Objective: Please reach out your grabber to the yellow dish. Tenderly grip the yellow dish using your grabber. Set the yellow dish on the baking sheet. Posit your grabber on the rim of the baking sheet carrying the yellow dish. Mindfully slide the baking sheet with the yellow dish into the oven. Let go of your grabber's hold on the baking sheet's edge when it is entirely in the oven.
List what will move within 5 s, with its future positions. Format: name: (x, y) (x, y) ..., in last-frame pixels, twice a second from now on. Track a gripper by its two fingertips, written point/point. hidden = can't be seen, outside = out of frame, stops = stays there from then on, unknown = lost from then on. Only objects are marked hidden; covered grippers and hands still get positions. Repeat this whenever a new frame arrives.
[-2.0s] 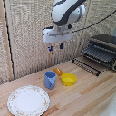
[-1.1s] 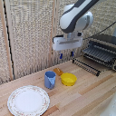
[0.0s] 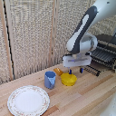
yellow dish: (69, 79) (69, 79) (69, 79) (69, 79) (68, 75) (68, 59) (69, 49) (74, 43) (84, 42) (89, 43) (90, 45)
gripper: (82, 71)/(72, 72) (82, 77)/(73, 78) (82, 79)/(73, 80) (79, 80)/(76, 80) (77, 75)/(76, 75) (76, 61)/(76, 61) (77, 52)/(76, 52) (81, 46)/(81, 46) (91, 44)/(91, 44) (97, 46)/(97, 46) (97, 47)/(97, 47)

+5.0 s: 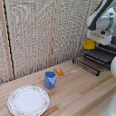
yellow dish: (90, 45) (94, 47) (92, 49) (93, 49) stops
gripper: (97, 47)/(97, 47) (101, 49)/(101, 49) (100, 51)/(100, 51) (100, 51)/(100, 51) (101, 53)/(99, 52) (106, 47)/(98, 46) (104, 39)/(95, 37) (104, 38)/(95, 37) (107, 36)/(96, 38) (108, 36)/(98, 38) (106, 36)/(96, 38)

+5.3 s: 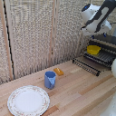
gripper: (106, 36)/(96, 38) (107, 33)/(97, 37) (108, 31)/(98, 37) (106, 31)/(97, 38) (99, 32)/(92, 40) (90, 39)/(84, 46) (85, 46)/(80, 53) (91, 47)/(88, 55) (91, 51)/(88, 59) (92, 51)/(90, 59) (94, 51)/(92, 59)

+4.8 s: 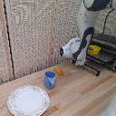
yellow dish: (94, 50) (94, 50) (94, 50) (94, 50) (94, 49) (94, 48) (95, 48) (95, 48) (96, 48) stops
gray ribbed baking sheet: (100, 54) (100, 54) (100, 54) (100, 53) (100, 52) (101, 52) (101, 52) (102, 52) (102, 52) stops
gripper: (93, 50)/(91, 58) (93, 52)/(92, 59) (92, 57)/(92, 58) (91, 56)/(91, 57) (92, 55)/(91, 55) (92, 54)/(92, 54) (93, 54)/(92, 55) (94, 54)/(94, 55) (94, 54)/(94, 55) (94, 55)/(93, 56) (94, 54)/(93, 54)

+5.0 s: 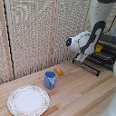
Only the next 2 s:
yellow dish: (96, 48) (97, 48) (101, 47) (102, 47) (103, 47)
gray ribbed baking sheet: (103, 52) (103, 52) (107, 51) (108, 51) (109, 50)
gripper: (94, 54)/(93, 54) (94, 54)/(94, 55) (99, 54)/(99, 54) (102, 53)/(102, 54) (103, 53)/(103, 53)

